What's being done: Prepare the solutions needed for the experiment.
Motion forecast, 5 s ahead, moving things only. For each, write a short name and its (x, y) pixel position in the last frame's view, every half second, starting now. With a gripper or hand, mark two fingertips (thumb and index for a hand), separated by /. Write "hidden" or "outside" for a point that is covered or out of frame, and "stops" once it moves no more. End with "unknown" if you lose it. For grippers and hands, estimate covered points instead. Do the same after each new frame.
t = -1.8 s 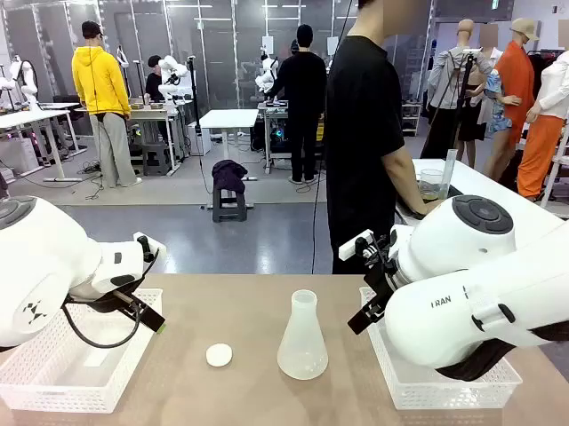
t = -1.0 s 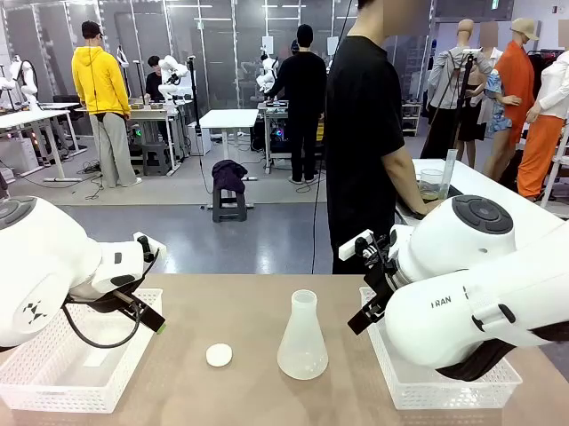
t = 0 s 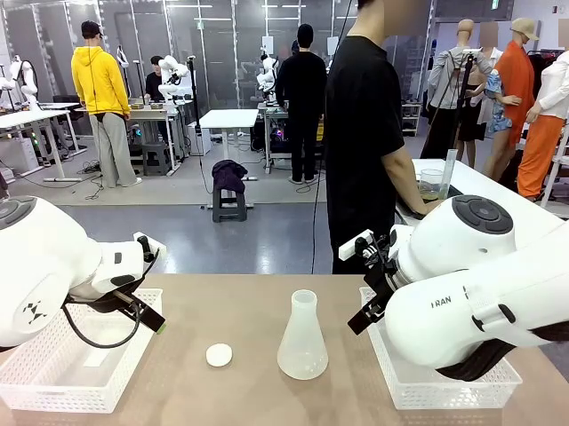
plastic graduated cylinder: (447, 177) (447, 177) (447, 177) (447, 177) (428, 174) (380, 170) (313, 175) (256, 182) (236, 193) (243, 206) (233, 218)
clear plastic beaker: (431, 185) (431, 185) (431, 185) (431, 184) (428, 179) (407, 178) (359, 188) (312, 195) (299, 208) (311, 230) (309, 242)
hand on the left: (443, 201)/(449, 208) (442, 201)/(449, 207) (442, 200)/(448, 206) (444, 190)/(450, 195) (427, 183)/(432, 189) (381, 179)/(383, 186) (316, 185)/(317, 193) (262, 191)/(260, 203) (245, 202)/(240, 216) (253, 217)/(246, 230) (243, 229)/(236, 244)
hand on the right: outside outside outside (415, 178)/(424, 172) (412, 175)/(423, 167) (396, 168)/(409, 164) (361, 172)/(371, 173) (318, 178)/(328, 189) (308, 186)/(318, 202) (321, 207)/(332, 221) (319, 218)/(332, 230)
robot's left gripper: (160, 330)/(131, 310) (173, 322)/(145, 306) (169, 297)/(145, 297) (170, 296)/(145, 296) (165, 236)/(160, 262) (120, 221)/(143, 261) (118, 223)/(144, 264) (119, 225)/(144, 266) (121, 230)/(144, 270) (123, 245)/(141, 285) (123, 245)/(141, 285)
robot's right gripper: (385, 305)/(355, 328) (376, 301)/(344, 317) (389, 288)/(359, 294) (389, 287)/(359, 293) (377, 276)/(359, 264) (368, 260)/(372, 233) (366, 267)/(373, 240) (367, 270)/(373, 243) (374, 266)/(378, 241) (394, 250)/(389, 247) (406, 253)/(408, 265)

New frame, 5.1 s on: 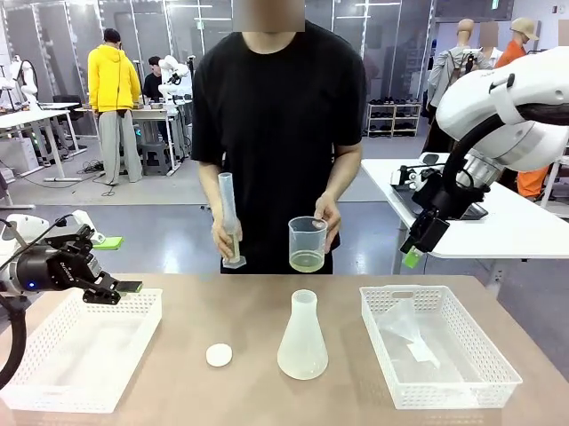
clear plastic funnel: (405, 326) (405, 326) (405, 326) (405, 326) (405, 326) (405, 326) (405, 326) (405, 326) (404, 325) (403, 320) (402, 289)
plastic graduated cylinder: (229, 220) (220, 232) (213, 238) (218, 236) (238, 235) (243, 238) (241, 238) (242, 237) (243, 237) (247, 238) (248, 239)
clear plastic beaker: (308, 244) (299, 245) (290, 249) (288, 250) (305, 250) (310, 249) (306, 247) stops
hand on the left: (240, 232)/(233, 247) (231, 245)/(226, 258) (225, 250)/(220, 262) (231, 246)/(225, 260) (248, 245)/(242, 257) (252, 247)/(248, 257) (251, 246)/(247, 257) (252, 245)/(248, 255) (254, 241)/(249, 253) stops
hand on the right: (317, 219)/(331, 232) (307, 219)/(321, 230) (297, 222)/(313, 234) (295, 223)/(311, 236) (312, 225)/(328, 233) (317, 223)/(334, 233) (314, 220)/(330, 229) stops
robot's right gripper: (404, 252)/(406, 263) (411, 260)/(422, 273) (405, 260)/(428, 276) (401, 259)/(423, 275) (399, 281)/(423, 295) (398, 302)/(422, 315) (398, 313)/(415, 321) (403, 320)/(410, 324) (407, 323)/(408, 323) (410, 317)/(412, 318) (407, 286)/(409, 287)

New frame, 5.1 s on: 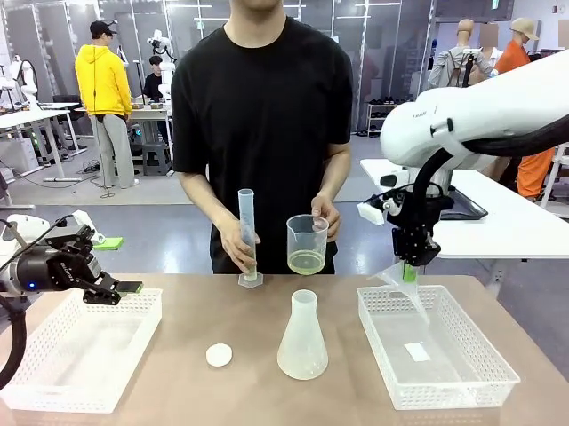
clear plastic funnel: (402, 283) (402, 241) (405, 222) (394, 219) (352, 204) (307, 196) (291, 206) (292, 215) (294, 223) (292, 232) (294, 240)
robot's right gripper: (407, 280)/(409, 281) (410, 242)/(411, 244) (414, 226)/(415, 229) (413, 228)/(414, 230) (367, 209)/(368, 211) (318, 207)/(319, 209) (302, 220)/(304, 223) (303, 228)/(304, 231) (305, 235)/(306, 238) (302, 246)/(303, 249) (303, 251)/(304, 254)

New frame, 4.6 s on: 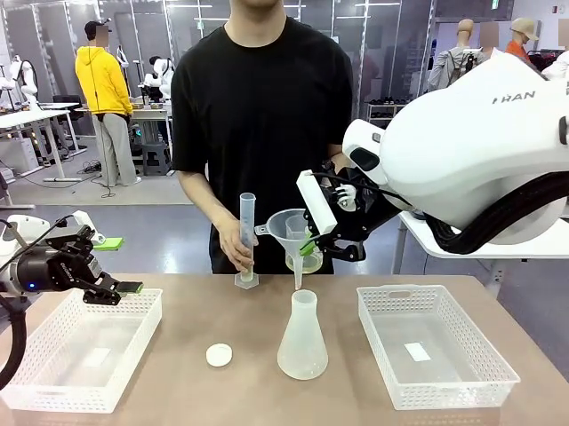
clear plastic funnel: (292, 234) (294, 241) (297, 249) (298, 258) (298, 268) (299, 272) (301, 280) (305, 279) (303, 284) stops
clear plastic beaker: (305, 244) (305, 244) (305, 245) (305, 245) (306, 246) (306, 245) (306, 245) (307, 246) (309, 247) (309, 246) (323, 235)
hand on the left: (257, 243)/(252, 256) (257, 244)/(252, 256) (257, 245)/(252, 257) (257, 245)/(252, 258) (257, 246)/(251, 259) (256, 248)/(251, 260) (256, 248)/(251, 260) (255, 248)/(250, 261) (255, 249)/(248, 262) (258, 248)/(250, 260) (239, 231)/(239, 252)
hand on the right: (316, 217)/(329, 228) (316, 217)/(329, 228) (316, 217)/(329, 229) (316, 217)/(329, 229) (317, 217)/(330, 229) (317, 217)/(331, 227) (317, 217)/(332, 226) (317, 217)/(333, 227) (319, 219)/(335, 229) (320, 218)/(336, 228) (332, 205)/(346, 217)
robot's right gripper: (302, 248)/(303, 251) (304, 252)/(305, 255) (308, 260)/(309, 263) (307, 268)/(308, 271) (305, 280)/(306, 282) (305, 283)/(306, 285) (307, 292)/(307, 295) (304, 283)/(309, 305) (303, 277)/(315, 318) (315, 271)/(331, 314) (349, 251)/(363, 294)

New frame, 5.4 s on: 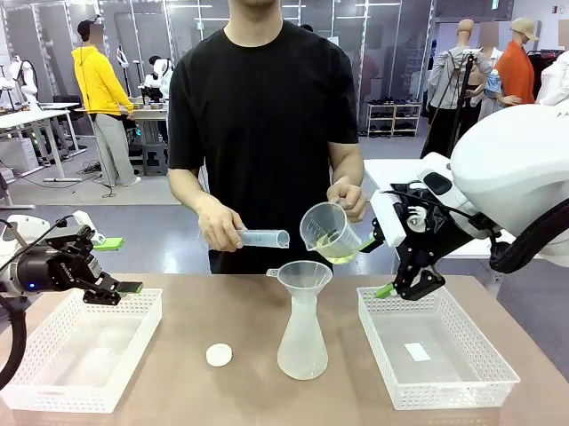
plastic graduated cylinder: (246, 238) (249, 241) (247, 238) (245, 235) (243, 233) (243, 230) (245, 230) (244, 231) (230, 238) (231, 239) (254, 243)
clear plastic beaker: (330, 233) (333, 238) (334, 237) (335, 237) (335, 236) (337, 237) (334, 237) (329, 238) (320, 253) (322, 248) (341, 247)
hand on the left: (244, 227)/(241, 246) (247, 230)/(243, 249) (247, 227)/(242, 247) (246, 224)/(240, 244) (245, 221)/(239, 241) (246, 218)/(240, 239) (247, 218)/(242, 239) (243, 224)/(245, 246) (238, 238)/(237, 258) (237, 238)/(232, 249) (250, 234)/(257, 251)
hand on the right: (332, 200)/(349, 209) (326, 208)/(341, 211) (321, 208)/(335, 211) (315, 209)/(329, 211) (309, 209)/(323, 211) (304, 213)/(317, 213) (310, 209)/(323, 212) (336, 205)/(350, 214) (326, 225)/(338, 234) (326, 219)/(340, 224) (343, 218)/(357, 222)
robot's right gripper: (364, 252)/(378, 294) (359, 251)/(373, 293) (379, 230)/(387, 271) (428, 208)/(425, 240) (432, 210)/(429, 226) (432, 212)/(428, 231) (421, 237)/(422, 232) (402, 252)/(401, 232) (409, 261)/(406, 237) stops

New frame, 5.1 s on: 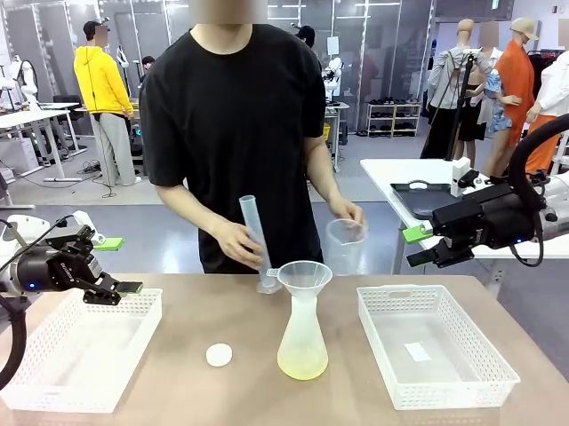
plastic graduated cylinder: (259, 244) (347, 228) (361, 248) (376, 268) (388, 284) stops
clear plastic beaker: (345, 247) (423, 267) (425, 282) (428, 297) (429, 309) stops
hand on the left: (252, 233)/(261, 251) (346, 222)/(352, 239) (323, 229)/(323, 243) (300, 237)/(294, 248) (258, 251)/(248, 262) (208, 270)/(200, 282) (201, 274)/(194, 286) (211, 273)/(204, 286) stops
hand on the right: (346, 218)/(360, 222) (416, 243)/(432, 247) (404, 247)/(420, 252) (392, 250)/(408, 257) (363, 255)/(375, 263) (325, 262)/(330, 269) (328, 264)/(334, 274) (338, 266)/(343, 278) stops
robot's right gripper: (408, 262)/(405, 237) (393, 246)/(379, 232) (375, 242)/(354, 239) (378, 242)/(357, 238) (365, 242)/(343, 240) (339, 256)/(318, 254) (329, 263)/(309, 262) (328, 270)/(310, 271) (324, 276)/(310, 276) (320, 278)/(314, 279) (317, 280)/(315, 280)

